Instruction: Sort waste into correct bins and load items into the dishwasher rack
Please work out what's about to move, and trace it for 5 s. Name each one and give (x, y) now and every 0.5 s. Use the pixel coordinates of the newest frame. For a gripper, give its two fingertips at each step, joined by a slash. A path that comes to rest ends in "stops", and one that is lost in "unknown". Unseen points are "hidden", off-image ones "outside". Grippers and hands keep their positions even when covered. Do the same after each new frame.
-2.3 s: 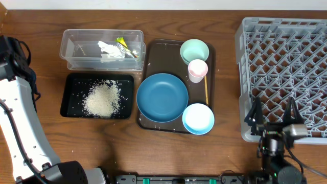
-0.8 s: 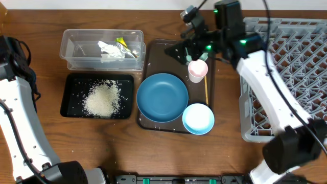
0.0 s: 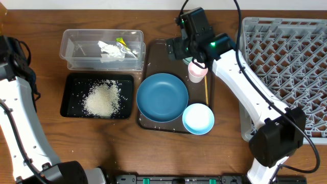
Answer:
robot's right gripper: (171, 46)/(193, 43) (175, 49)/(197, 47) (172, 43)/(196, 42) (174, 51)/(198, 50) (186, 65)/(196, 64) (184, 68)/(197, 67) (186, 72)/(195, 71) (189, 70)/(192, 70) (188, 71)/(192, 71) (191, 72)/(191, 72) (192, 72)/(192, 72)

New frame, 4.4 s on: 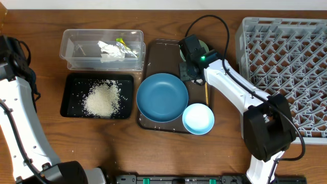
pink cup: (198, 72) hidden hidden (281, 25) (304, 32) (314, 39) (320, 46) (322, 40) (317, 38) (320, 40) (321, 46)
robot's right gripper: (190, 72)/(191, 72) (192, 73)/(192, 73) (210, 50)/(210, 50) (282, 21)/(282, 21) (309, 30)/(309, 30) (325, 45)/(325, 45) outside outside (323, 39)/(323, 39) (325, 42)/(325, 42) outside

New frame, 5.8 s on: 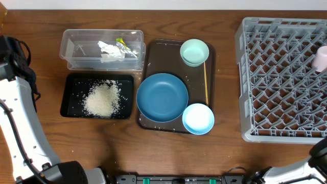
robot's right gripper: outside outside (324, 40)/(324, 40) outside outside outside outside (220, 27)/(235, 25) (171, 57)/(187, 47) (179, 59)/(192, 53) (181, 61)/(191, 57)

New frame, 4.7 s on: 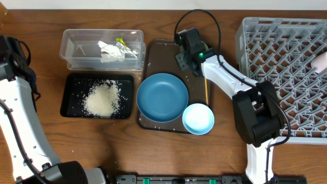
mint green bowl: (195, 53) (195, 53) (196, 56) (194, 55) (202, 40) (211, 25) (241, 18) (252, 14) (269, 11) (278, 14) (282, 22)
robot's right gripper: (181, 59)/(193, 54) (182, 62)/(190, 59) (185, 61)/(185, 61) (184, 59)/(184, 59) (181, 43)/(181, 43) (206, 26)/(206, 26) (235, 16)/(235, 16) (247, 10)/(247, 10) (266, 4)/(266, 4) (277, 8)/(277, 8) (284, 15)/(284, 15)

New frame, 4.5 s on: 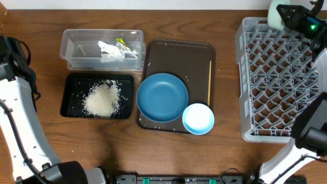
mint green bowl: (278, 14) (282, 22) (283, 28) (281, 31) (284, 31) (289, 39) (289, 47) (287, 47) (285, 47) (287, 48) (289, 45)
robot's right gripper: (277, 8)/(277, 8) (284, 15)/(284, 15) (286, 21)/(286, 21) (283, 24)/(283, 24) (288, 27)/(288, 27) (295, 40)/(295, 40) (317, 43)/(318, 45) (301, 29)/(301, 29) (282, 39)/(282, 39) (293, 46)/(293, 46) (308, 47)/(308, 47)

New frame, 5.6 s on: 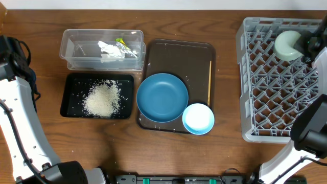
robot's right gripper: (306, 46)/(306, 46) (292, 38)/(292, 38) (300, 42)/(300, 42) (294, 40)/(294, 40) (303, 49)/(303, 49) (291, 41)/(291, 41) (291, 47)/(291, 47) (297, 52)/(297, 52) (308, 52)/(311, 53) (255, 26)/(276, 35) (186, 54)/(205, 54)

